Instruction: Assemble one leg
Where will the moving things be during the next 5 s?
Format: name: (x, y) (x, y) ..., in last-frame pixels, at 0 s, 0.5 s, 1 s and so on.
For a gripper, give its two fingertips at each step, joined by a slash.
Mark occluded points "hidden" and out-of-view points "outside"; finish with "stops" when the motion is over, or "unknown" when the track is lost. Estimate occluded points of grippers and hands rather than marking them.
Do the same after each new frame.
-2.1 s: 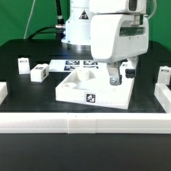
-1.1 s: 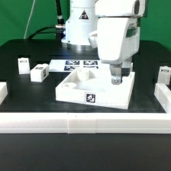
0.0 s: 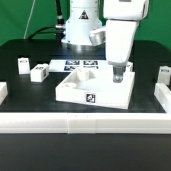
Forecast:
white square tabletop: (97, 88) (97, 88) (97, 88) (97, 88) (97, 88) (97, 88) (98, 87) (98, 87) (108, 91) (119, 95) (126, 98)
gripper: (118, 81)/(120, 73) (104, 71)/(108, 64) (102, 73)/(106, 65) (105, 75)/(108, 67) (105, 81)/(108, 72) (106, 79)/(108, 74) (107, 77)/(107, 76) (106, 77)/(107, 76) (114, 83)/(114, 82) (114, 83)/(114, 82) (119, 87)/(118, 86)

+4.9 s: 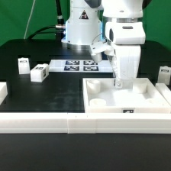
white square tabletop: (125, 97) (129, 99) stops
gripper: (118, 86)/(117, 86) (123, 89)/(123, 88) (123, 90)/(122, 88) (124, 94)/(121, 84) (124, 94)/(121, 83) (131, 72)/(131, 65) (126, 73)/(136, 66) (136, 69)/(157, 67) (146, 66)/outside (146, 66)/outside (147, 70)/outside

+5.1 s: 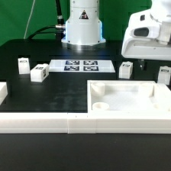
white table leg with tags: (164, 75) (164, 75) (163, 75) (162, 75) (161, 73) (158, 66) (154, 54) (149, 56) (142, 52) (146, 56) (149, 60)
gripper: (147, 69)/outside (146, 69)/outside (150, 73)/outside (154, 74)/(169, 75) (156, 74)/(167, 75) (153, 63)/(164, 64) (149, 52)/(160, 53) (141, 56)/(154, 56) (135, 51)/(148, 50) (137, 54)/(150, 53) (140, 56)/(153, 55)

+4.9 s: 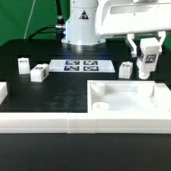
white table leg with tags: (148, 58) (151, 65) (154, 73) (158, 78) (162, 84) (164, 88) (162, 89) stops
gripper: (140, 56)/(153, 55) (146, 59)/(159, 58) (148, 76)/(162, 75) (149, 76)/(163, 75) (153, 81)/(168, 80) (155, 86)/(169, 85) (153, 86)/(167, 86) (144, 88)/outside (143, 76)/outside (140, 77)/outside (143, 79)/outside

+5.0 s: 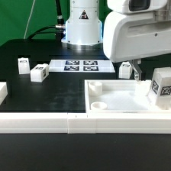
white table leg with tags: (162, 89) (162, 89) (162, 89) (160, 89) (159, 88) (159, 88) (158, 87) (158, 87) (158, 87) (159, 87) (161, 88)
gripper: (143, 79)/outside (150, 79)/outside (153, 78)/(168, 75) (154, 76)/(169, 77) (156, 75)/(169, 79) (162, 74)/(169, 80) (156, 73)/outside (148, 75)/outside (144, 78)/outside (144, 80)/outside (153, 80)/(169, 79)

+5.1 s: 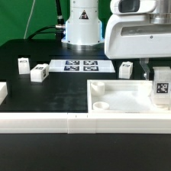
gripper: (153, 79)/(169, 79) (154, 78)/(169, 81) (157, 77)/(166, 82) (159, 77)/(164, 83) (156, 74)/outside (150, 76)/outside (146, 78)/outside (147, 80)/outside (154, 80)/(169, 80) (155, 79)/(169, 82) (158, 78)/(167, 83)

